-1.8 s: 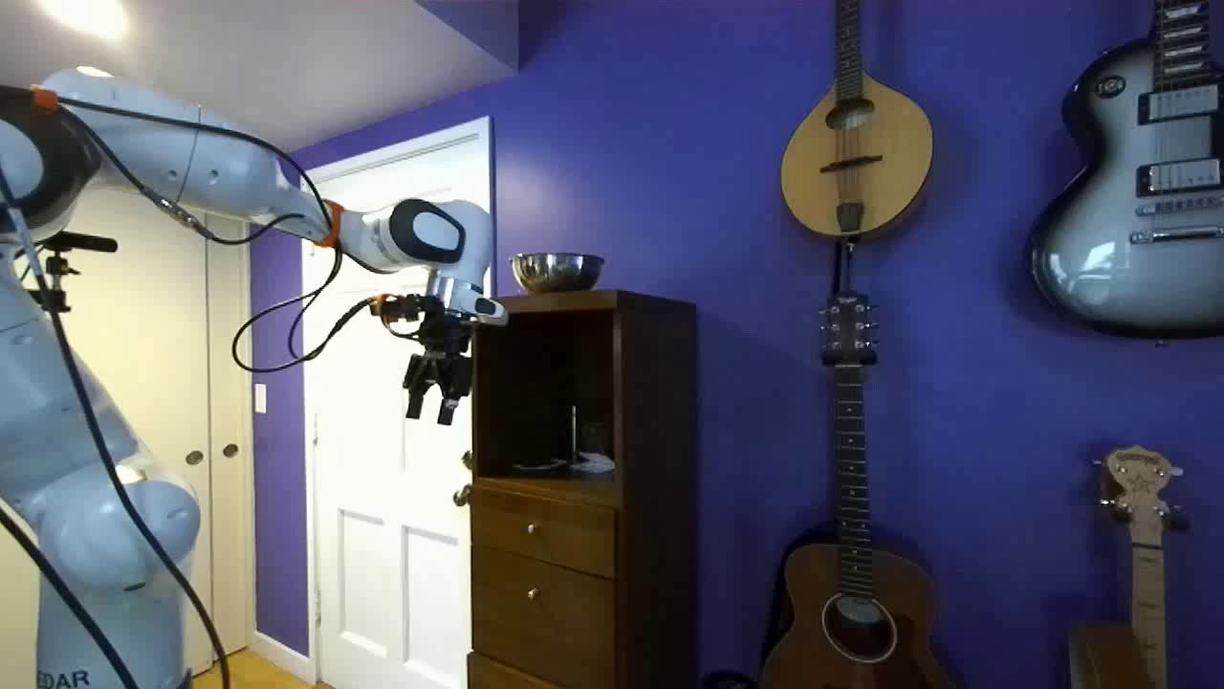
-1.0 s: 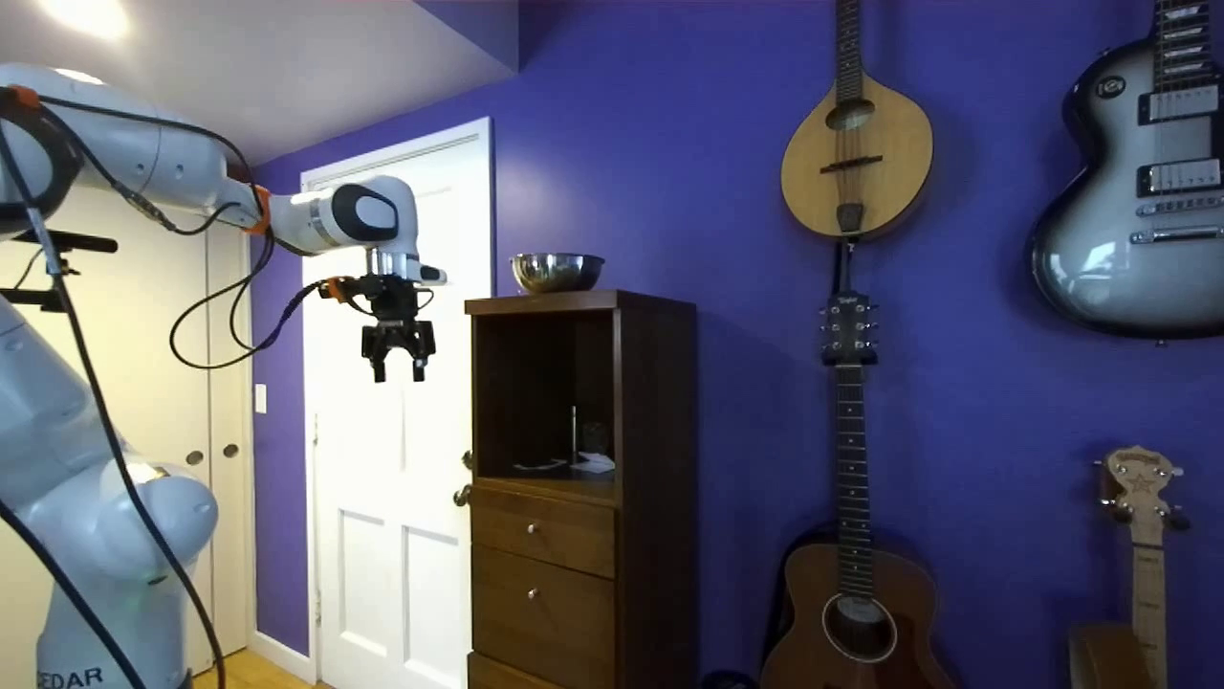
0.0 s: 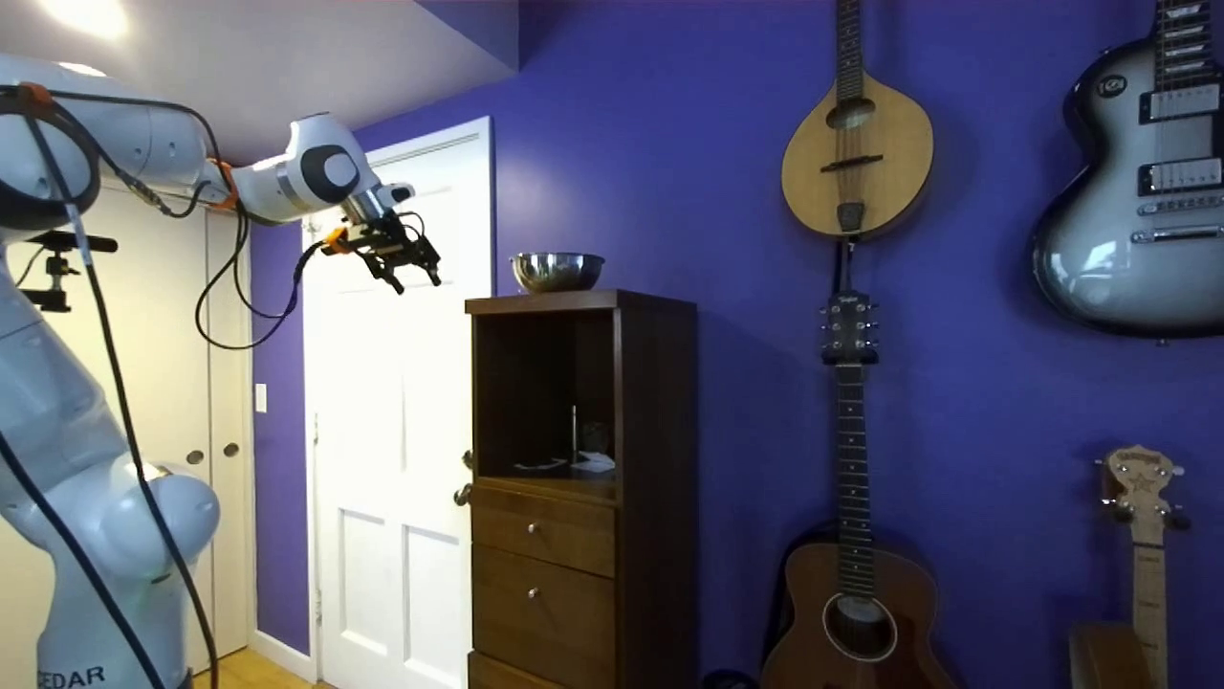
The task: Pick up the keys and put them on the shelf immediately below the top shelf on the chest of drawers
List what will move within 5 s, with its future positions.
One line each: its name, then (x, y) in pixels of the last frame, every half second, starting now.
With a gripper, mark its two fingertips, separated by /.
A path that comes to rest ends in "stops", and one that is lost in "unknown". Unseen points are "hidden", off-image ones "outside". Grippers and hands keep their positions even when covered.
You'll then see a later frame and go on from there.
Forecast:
gripper: (439, 288)/(406, 295) (482, 255)/(452, 267) (484, 265)/(454, 274) (507, 280)/(482, 285) (520, 284)/(499, 287) (526, 286)/(506, 290) (532, 293)/(517, 296) (516, 288)/(515, 288) (519, 284)/(510, 287) (531, 281)/(508, 289) (533, 291)/(516, 297)

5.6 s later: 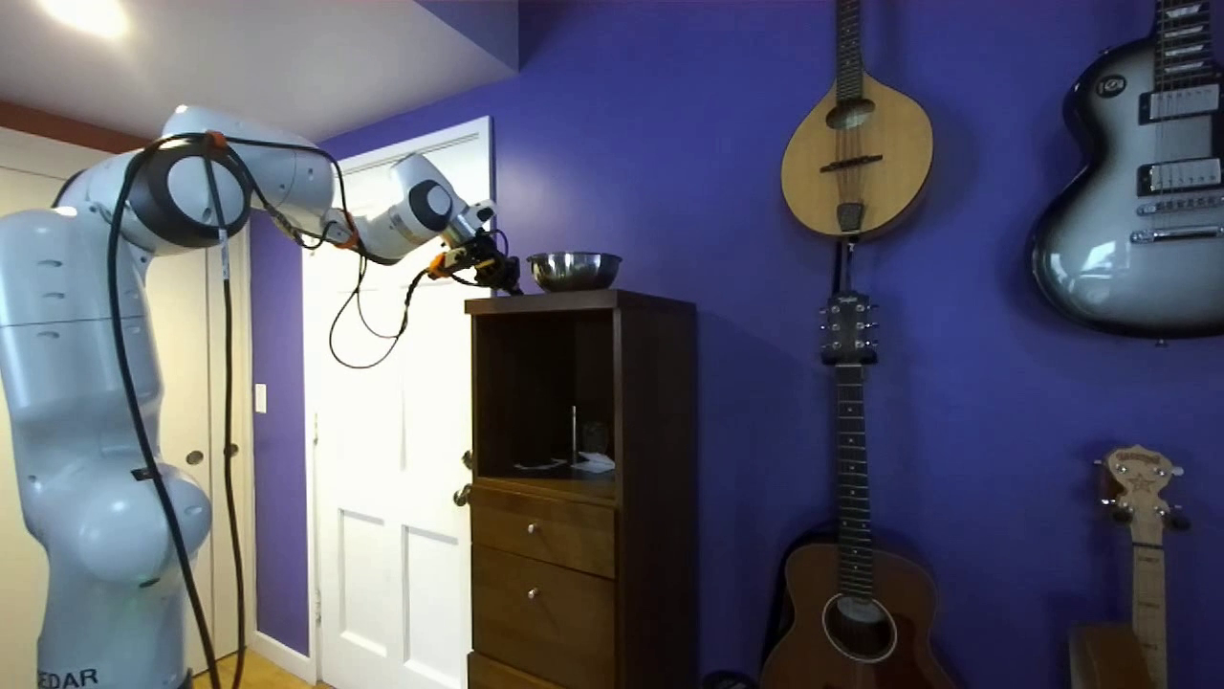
keys with red tag: hidden (482, 296) (419, 312) (448, 359) (493, 410) (501, 415) (536, 438) (570, 455) (597, 466) (602, 478) (600, 482)
gripper: (522, 296)/(521, 297) (480, 281)/(479, 281) (422, 297)/(421, 297) (451, 345)/(450, 345) (493, 390)/(493, 390) (499, 397)/(498, 397) (539, 422)/(538, 421) (569, 437)/(568, 436) (593, 440)/(592, 439) (607, 447)/(595, 437) (554, 452)/(529, 437)

